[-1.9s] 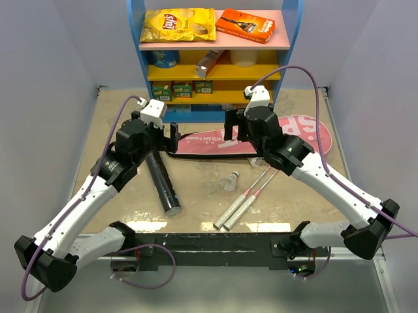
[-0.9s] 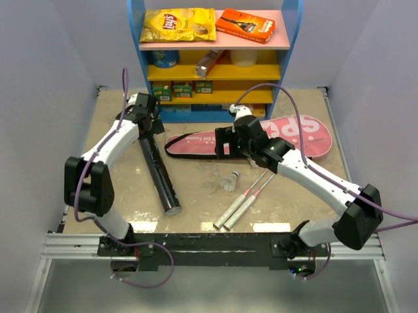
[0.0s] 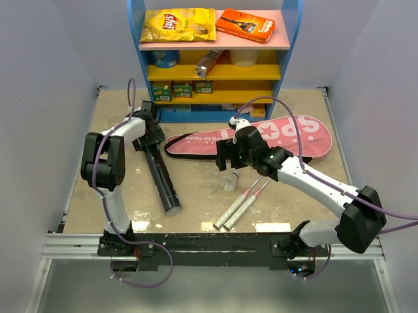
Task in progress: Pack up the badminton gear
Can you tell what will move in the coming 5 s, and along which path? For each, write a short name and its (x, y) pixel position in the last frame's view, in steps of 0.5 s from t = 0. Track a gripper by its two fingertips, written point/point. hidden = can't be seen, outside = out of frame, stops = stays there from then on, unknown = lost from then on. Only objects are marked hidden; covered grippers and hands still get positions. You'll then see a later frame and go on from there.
black shuttlecock tube: (159, 173) (157, 175) (150, 161) (174, 166) (181, 186) (187, 200) (190, 200) (188, 201) (185, 203) (182, 203) (180, 203)
clear plastic tube lid: hidden hidden hidden (201, 123) (216, 152) (230, 174) (234, 174) (232, 176) (228, 179) (237, 160) hidden
robot's left gripper: (142, 149)/(158, 143) (141, 150)/(156, 145) (140, 124)/(157, 122) (188, 133)/(201, 144) (202, 160)/(211, 175) (220, 181)/(225, 199) (223, 179)/(228, 197) (220, 181)/(225, 199) (217, 182)/(221, 201) (210, 183)/(215, 202) (208, 181)/(214, 200)
robot's right gripper: (217, 163)/(238, 157) (217, 164)/(237, 159) (221, 151)/(243, 145) (235, 154)/(255, 147) (241, 176)/(253, 166) (234, 180)/(242, 170) (230, 184)/(235, 178) (229, 182)/(229, 182) (227, 183)/(227, 183) (235, 164)/(235, 164) (251, 162)/(251, 162)

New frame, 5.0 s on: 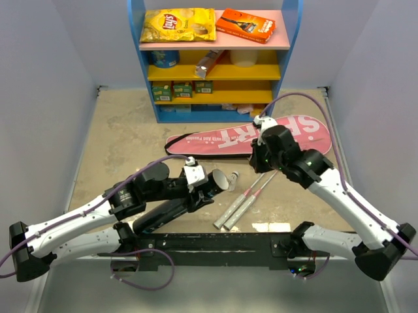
white shuttlecock: hidden (256, 162) (256, 162) (256, 162) hidden hidden hidden hidden hidden (252, 174) (248, 162)
pink racket bag: (253, 138) (253, 138) (253, 138) (253, 138) (253, 138) (253, 138) (253, 138) (252, 139) (256, 148) (260, 157) (251, 150)
robot's right gripper: (251, 162)/(251, 162) (265, 182)/(265, 182) (268, 195)/(270, 196) (260, 176)/(272, 181) (249, 165)/(260, 167) (249, 166)/(259, 167) (253, 162)/(260, 163) (250, 161)/(250, 161) (253, 163)/(253, 163) (254, 181)/(254, 181) (238, 148)/(238, 148)

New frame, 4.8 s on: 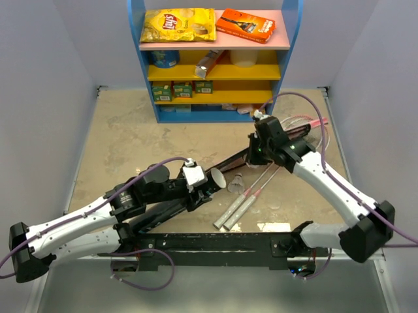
black shuttlecock tube: (177, 203) (176, 202) (176, 202) (175, 202) (175, 201) (175, 199) (173, 190) (172, 188) (171, 191) (170, 194) (165, 197)
white shuttlecock: (251, 163) (240, 161) (226, 163) (211, 158) (207, 135) (225, 119) (238, 148) (239, 169) (231, 177) (218, 181) (212, 183)
pink racket bag: (256, 152) (241, 145) (227, 147) (220, 153) (218, 149) stops
robot's left gripper: (205, 180)/(212, 198) (203, 179)/(210, 198) (203, 179)/(210, 198) (201, 178)/(208, 197) (201, 178)/(208, 197) (201, 176)/(210, 193) (201, 167)/(209, 185) (201, 167)/(208, 186) (203, 174)/(208, 193) (206, 177)/(210, 197) (204, 183)/(208, 203)
robot's right gripper: (247, 160)/(247, 160) (231, 153)/(231, 153) (227, 161)/(227, 161) (212, 166)/(212, 166) (211, 143)/(211, 143) (229, 123)/(229, 123) (249, 151)/(249, 151) (247, 179)/(247, 179) (242, 182)/(242, 182) (223, 188)/(223, 188) (207, 193)/(207, 193)

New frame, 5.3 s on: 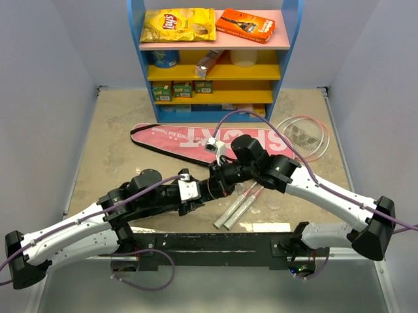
white shuttlecock: (236, 184) (236, 184) (236, 184) (236, 184) hidden hidden hidden (225, 161) (234, 152) (229, 163) (221, 179)
robot's left gripper: (202, 184)/(205, 204) (205, 182)/(208, 202) (206, 183)/(209, 204) (205, 181)/(208, 203) (205, 181)/(208, 203) (204, 181)/(207, 202) (202, 181)/(206, 202) (203, 180)/(207, 201) (200, 176)/(206, 196) stops
robot's right gripper: (203, 196)/(204, 196) (210, 186)/(218, 180) (234, 182)/(246, 177) (239, 186)/(249, 181) (234, 187)/(242, 180) (236, 185)/(242, 179) (237, 180)/(237, 180) (232, 168)/(232, 168) (244, 150)/(244, 150) (237, 161)/(237, 161) (231, 178)/(231, 178)

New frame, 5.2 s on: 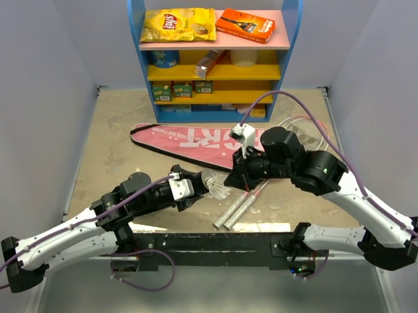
clear plastic tube lid: (274, 203) (274, 203) (274, 203) (274, 203) (274, 203) (274, 203) (274, 203) (274, 203) (274, 203) (274, 203) (271, 195)
white shuttlecock: (217, 186) (210, 183) (207, 183) hidden hidden hidden hidden hidden hidden hidden hidden
robot's right gripper: (225, 182)/(225, 182) (213, 180)/(213, 180) (207, 181)/(207, 181) (201, 187)/(201, 187) (201, 186)/(210, 182) (227, 175)/(243, 170) (254, 182)/(269, 185) (264, 191)/(275, 197) (265, 194)/(273, 199) (266, 195)/(268, 196) (268, 194)/(268, 194)

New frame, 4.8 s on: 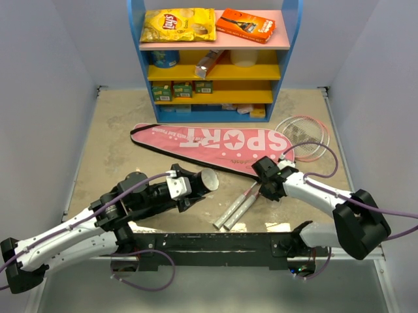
clear plastic tube lid: (274, 203) (267, 186) (250, 167) (234, 165) (220, 174) (217, 174) (215, 174) (214, 175) (212, 177) (211, 178) (210, 179)
robot's left gripper: (199, 176)/(205, 196) (203, 179)/(208, 200) (208, 185)/(211, 205) (209, 184)/(212, 204) (205, 175)/(210, 194) (205, 174)/(210, 193) (204, 174)/(209, 193) (203, 175)/(208, 195) (202, 178)/(206, 197) (200, 176)/(205, 196) (198, 178)/(203, 197)
robot's right gripper: (267, 195)/(267, 195) (266, 183)/(266, 183) (246, 158)/(246, 158) (228, 172)/(228, 172) (217, 177)/(217, 177) (213, 176)/(213, 176) (211, 178)/(211, 178) (210, 183)/(210, 183) (207, 190)/(209, 186) (202, 183)/(205, 181) (204, 175)/(208, 174)

